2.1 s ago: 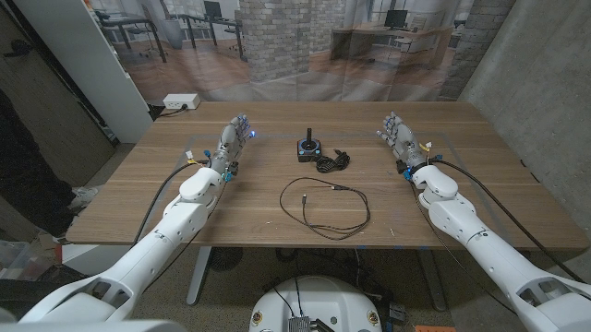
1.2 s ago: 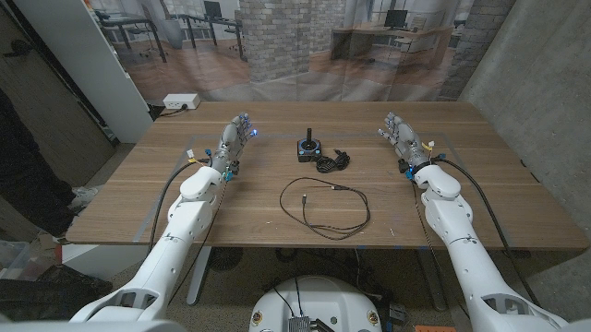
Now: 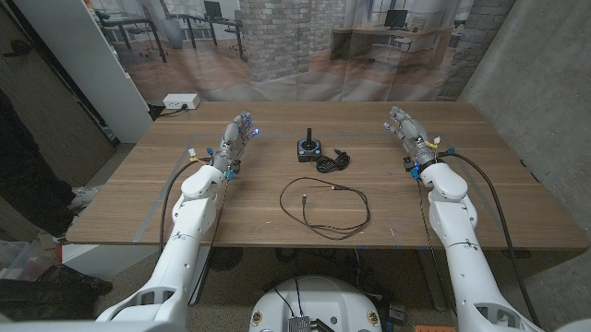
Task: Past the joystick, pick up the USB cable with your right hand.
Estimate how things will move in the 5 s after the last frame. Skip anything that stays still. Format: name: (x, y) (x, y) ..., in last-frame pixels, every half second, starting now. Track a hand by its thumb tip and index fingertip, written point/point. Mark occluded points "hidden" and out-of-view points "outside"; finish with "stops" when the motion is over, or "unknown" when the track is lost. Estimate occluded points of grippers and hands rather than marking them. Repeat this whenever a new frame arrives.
right robot hand: (385, 124)/(393, 108) (387, 120)/(395, 104) (389, 116)/(396, 99) (389, 112)/(396, 93) (388, 107)/(394, 88) (386, 104)/(391, 84) (383, 100)/(388, 80) (380, 97)/(385, 79) (378, 95)/(383, 79) (374, 93)/(380, 77) (371, 96)/(375, 77)

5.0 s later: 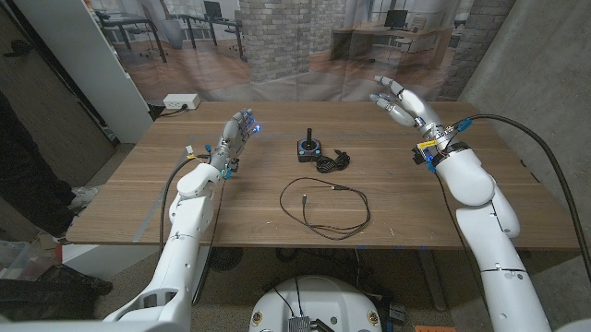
right robot hand: (370, 96)/(375, 77) (366, 101)/(370, 82) (359, 107)/(364, 87) (352, 113)/(356, 92) (346, 120)/(348, 99) (342, 128)/(343, 107) (339, 135)/(339, 115) (336, 141)/(335, 121) (333, 145)/(331, 126) (329, 149)/(327, 132) (326, 152)/(322, 136)

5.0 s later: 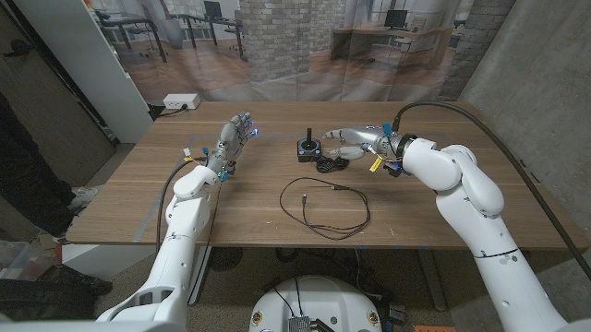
right robot hand: (326, 152)/(322, 136) (320, 160)/(316, 145) (318, 166)/(313, 150) (318, 170)/(312, 155) (319, 173)/(311, 158) (318, 175)/(310, 160) (317, 179)/(309, 162) (315, 183)/(308, 165) (314, 187)/(306, 170) stops

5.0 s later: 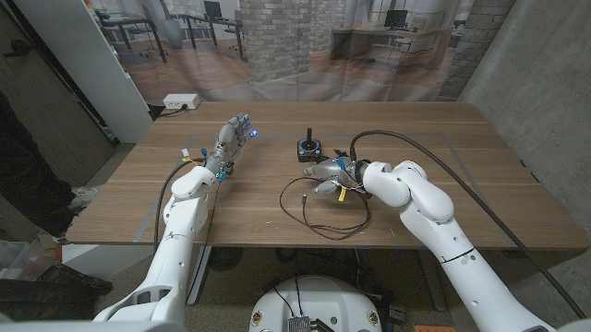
black USB cable: (328, 210) (328, 210) (328, 210) (329, 213) (330, 217) (331, 212) (331, 204) (331, 193) (333, 181) (336, 173) (342, 167)
right robot hand: (314, 191)/(303, 173) (315, 192)/(303, 175) (315, 194)/(303, 176) (314, 191)/(305, 178) (312, 184)/(306, 180) (311, 175)/(306, 172) (313, 163)/(308, 160) (315, 150)/(309, 147) (318, 137)/(313, 133) (324, 126)/(319, 121) (331, 116)/(326, 111)

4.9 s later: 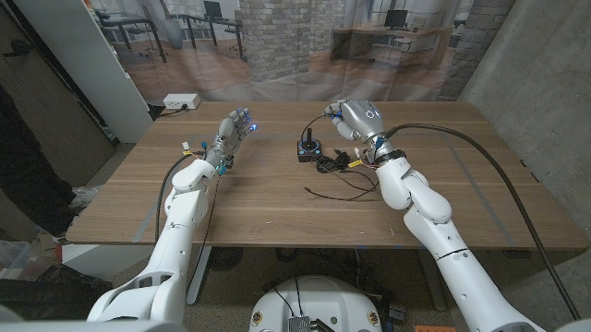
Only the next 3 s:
black USB cable: (342, 167) (345, 164) (351, 160) (354, 154) (358, 149) (361, 143) (364, 141)
right robot hand: (331, 117)/(325, 113) (336, 108)/(330, 103) (343, 100)/(338, 95) (350, 90)/(344, 86) (356, 81)/(351, 76) (363, 73)/(356, 68) (365, 68)/(358, 63)

